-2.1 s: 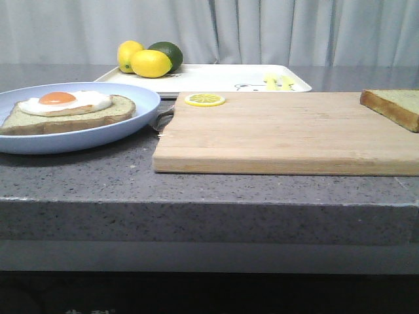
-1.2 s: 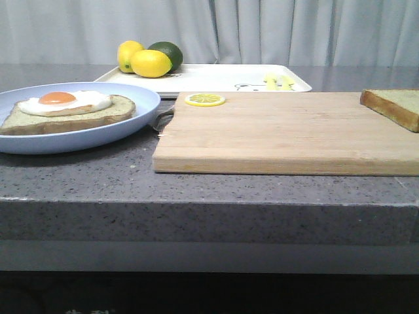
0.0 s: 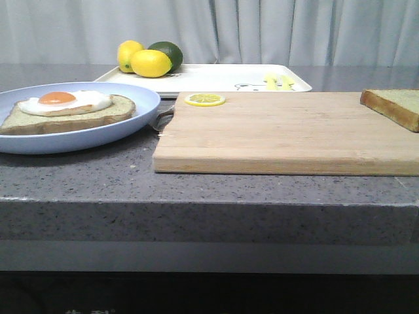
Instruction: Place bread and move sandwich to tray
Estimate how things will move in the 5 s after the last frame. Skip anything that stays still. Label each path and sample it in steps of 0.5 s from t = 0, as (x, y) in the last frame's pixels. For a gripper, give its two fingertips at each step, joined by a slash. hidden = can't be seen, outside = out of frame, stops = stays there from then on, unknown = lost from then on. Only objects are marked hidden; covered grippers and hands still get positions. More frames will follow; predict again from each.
plain bread slice: (397, 108) (397, 108) (397, 108) (397, 108) (397, 108) (397, 108) (397, 108) (396, 104) (395, 106) (368, 69) (291, 42)

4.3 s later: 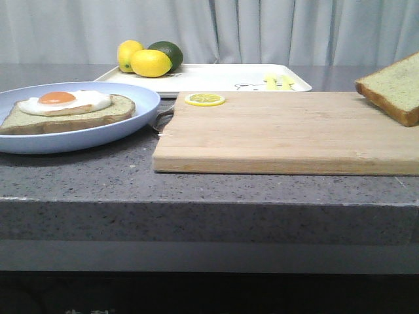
plain bread slice: (395, 89) (324, 39) (237, 47) (150, 57) (62, 66) (56, 73) (62, 83) (68, 89) stops
right gripper: outside (361, 3)/(375, 10) (273, 15)/(287, 23) (185, 27)/(198, 36) (96, 40)/(109, 49) (91, 39)/(113, 57) (136, 18)/(146, 36) outside outside outside outside

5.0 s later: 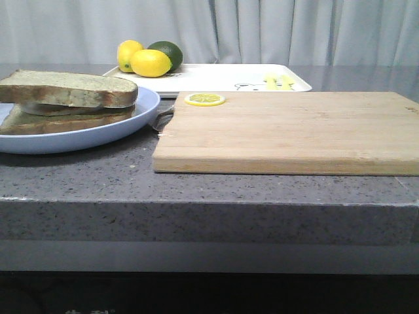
plain bread slice: (68, 89) (68, 89) (68, 89) (68, 68) (112, 61) (157, 53) (161, 55) stops
light blue plate: (72, 119) (72, 119) (72, 119) (74, 100) (112, 87) (150, 75) (153, 77) stops
bread slice with fried egg: (67, 114) (67, 114) (67, 114) (67, 100) (111, 85) (155, 69) (160, 70) stops
left gripper: outside outside outside outside outside (96, 73)/(87, 77) (104, 52)/(82, 66) outside outside outside outside

